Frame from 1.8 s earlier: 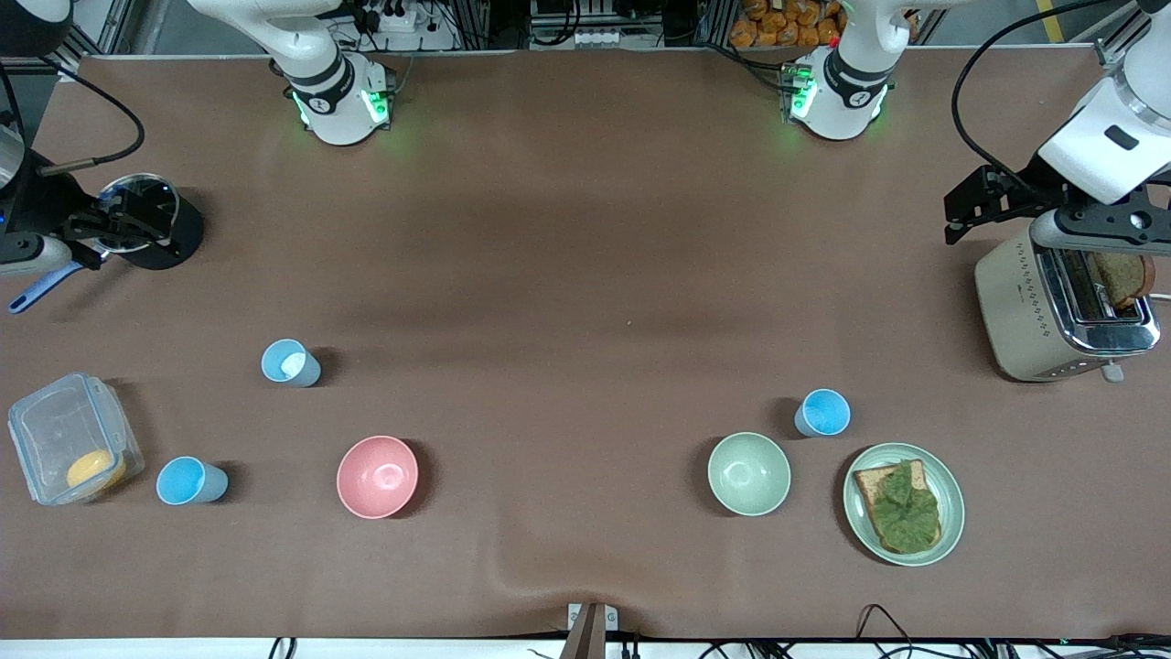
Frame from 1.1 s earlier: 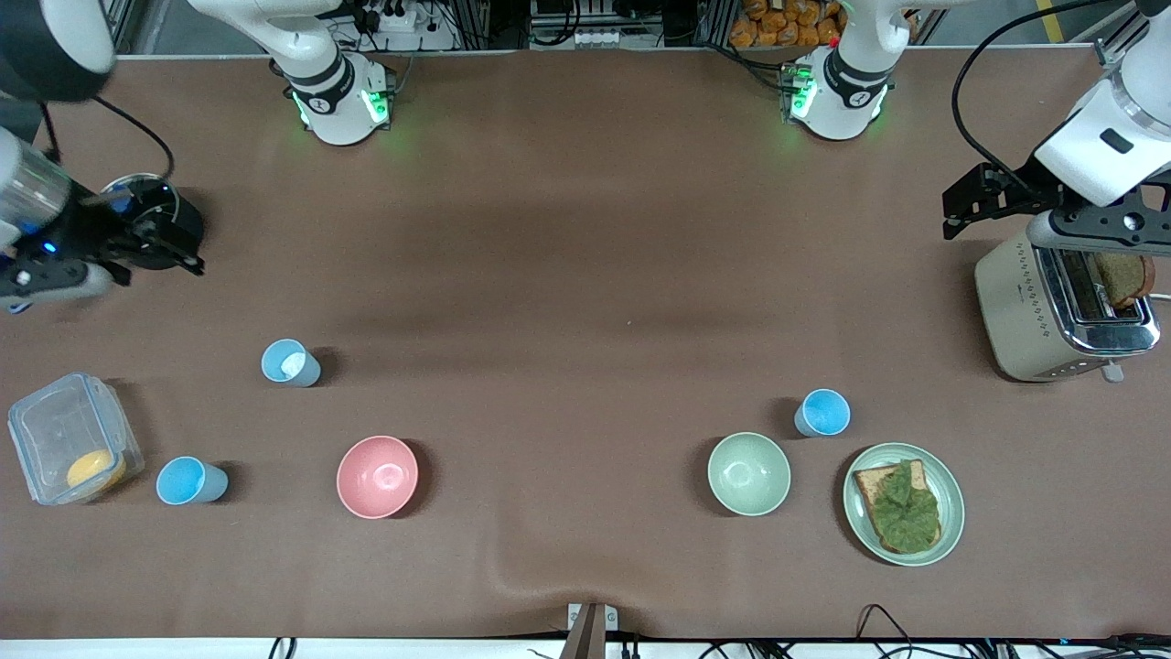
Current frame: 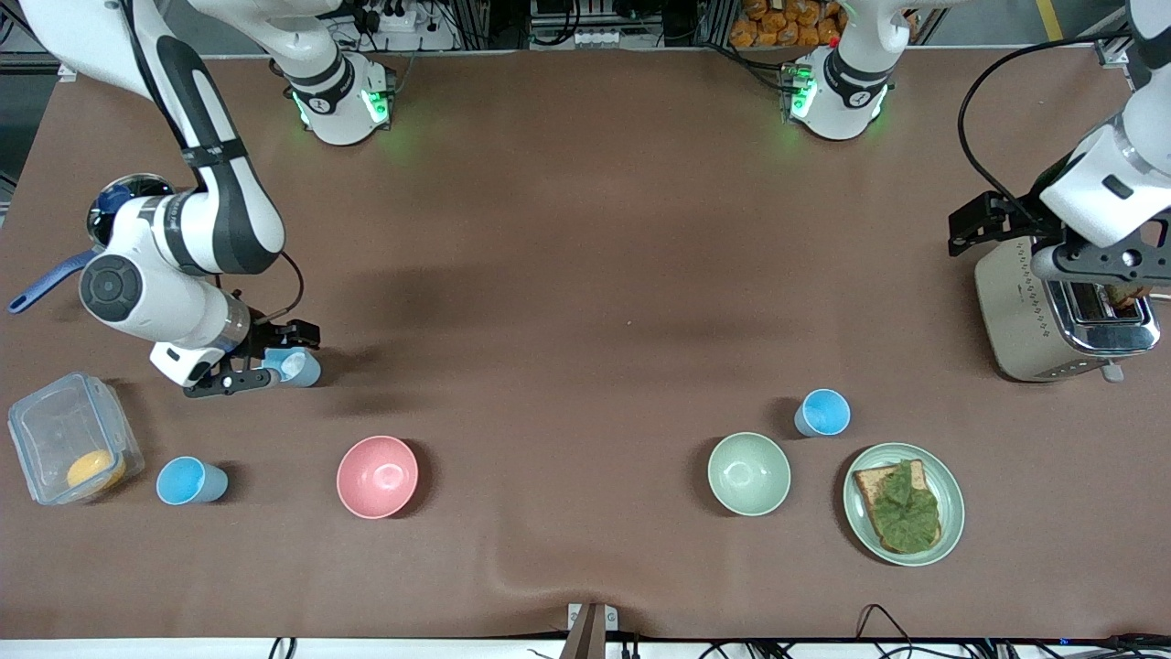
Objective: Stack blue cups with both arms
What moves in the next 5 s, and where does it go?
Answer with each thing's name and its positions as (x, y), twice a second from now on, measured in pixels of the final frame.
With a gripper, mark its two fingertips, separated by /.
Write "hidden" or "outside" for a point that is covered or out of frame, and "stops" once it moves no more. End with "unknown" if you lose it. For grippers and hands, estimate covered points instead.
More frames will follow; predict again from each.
pale blue cup with white contents: (289, 362) (289, 362) (289, 362) (331, 366) (415, 348) (518, 312) (563, 299) (577, 297) stops
robot's left gripper: (951, 252)/(1027, 257) (900, 310)/(963, 315) (858, 380)/(913, 384) (854, 400)/(907, 404) (840, 407)/(891, 411) (831, 411)/(881, 414) (823, 416)/(851, 414) (833, 417)/(835, 416) stops
robot's right gripper: (262, 352)/(313, 344) (283, 360)/(331, 351) (303, 360)/(331, 355) (314, 361)/(317, 361) (435, 340)/(437, 340) (527, 301)/(530, 302) (576, 297)/(579, 297) (592, 295)/(594, 296) (583, 305)/(610, 309) (460, 288)/(519, 294) (232, 262)/(300, 265)

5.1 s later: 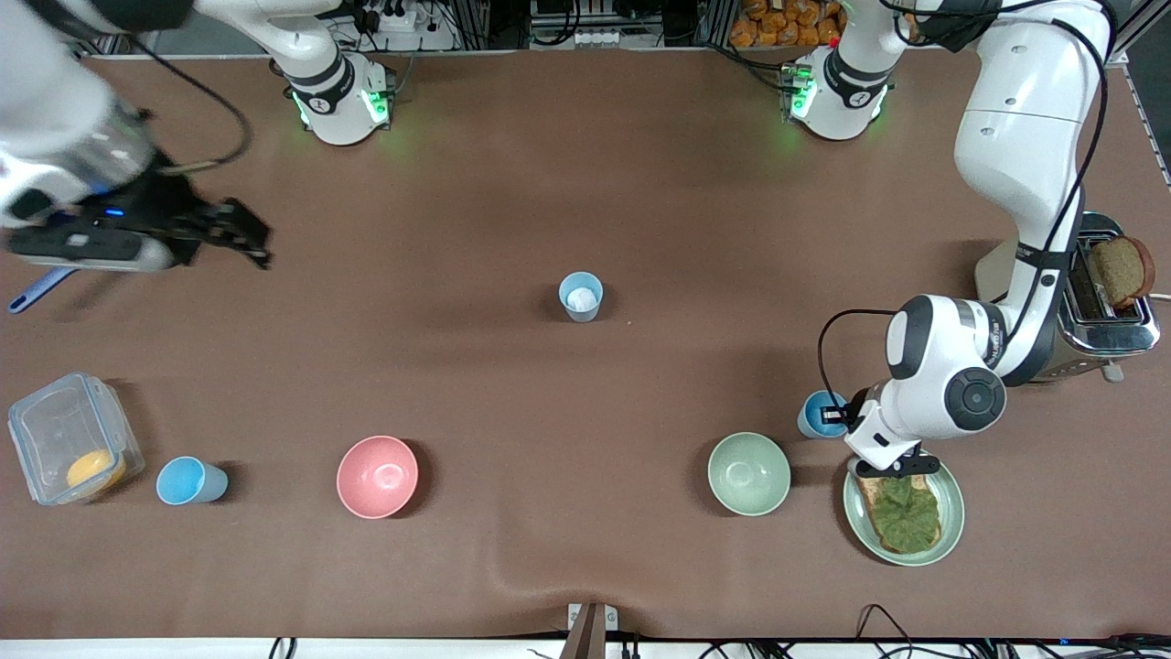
bright blue cup: (823, 414) (823, 414) (823, 414) (823, 414) (825, 421) (792, 388) (721, 344) (630, 297) (591, 281) (582, 288) (580, 289)
robot's left gripper: (834, 417)/(836, 417) (834, 417)/(836, 417) (834, 417)/(836, 417) (834, 418)/(836, 418) (837, 424)/(839, 424) (838, 406)/(841, 406) (730, 347)/(732, 346) (646, 292)/(648, 292) (617, 271)/(619, 271) (600, 263)/(602, 262) (593, 273)/(595, 273)
robot's right gripper: (196, 260)/(266, 263) (70, 261)/(147, 259) (75, 261)/(150, 258) (76, 261)/(152, 259) stops

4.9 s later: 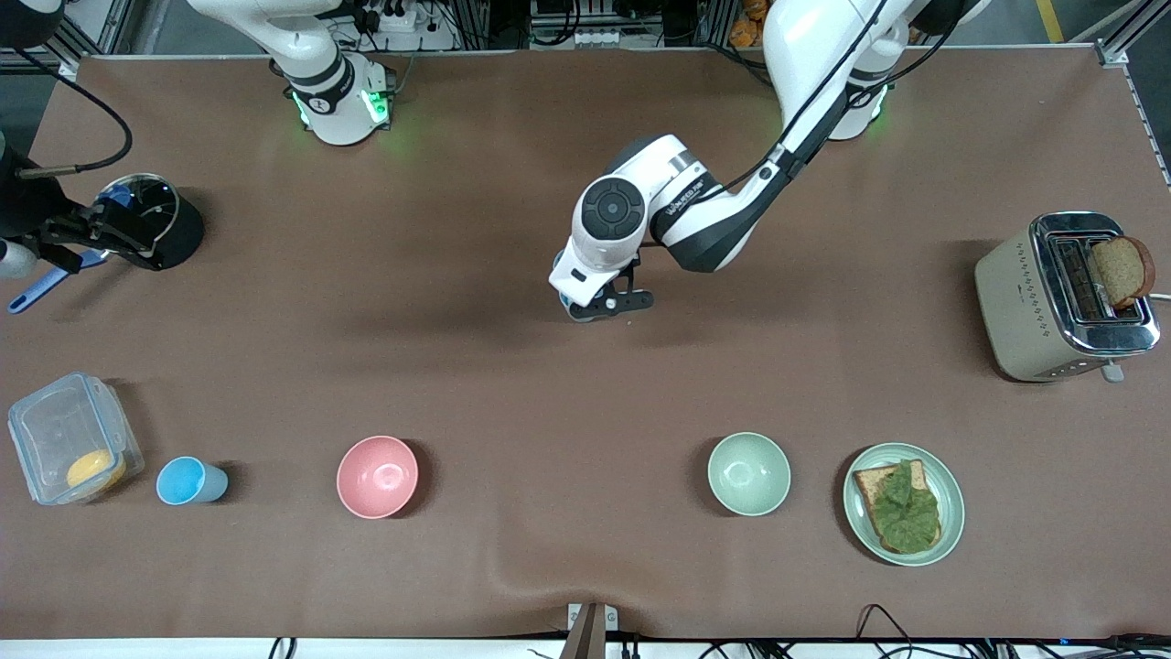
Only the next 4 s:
robot's left gripper: (593, 271)/(595, 271) (593, 279)/(595, 279) (578, 289)/(608, 284) (669, 356)/(725, 339) (790, 366)/(853, 349) (921, 295)/(997, 287) (1019, 227)/(1102, 229) (1010, 220)/(1091, 224) (1003, 219)/(1084, 224)

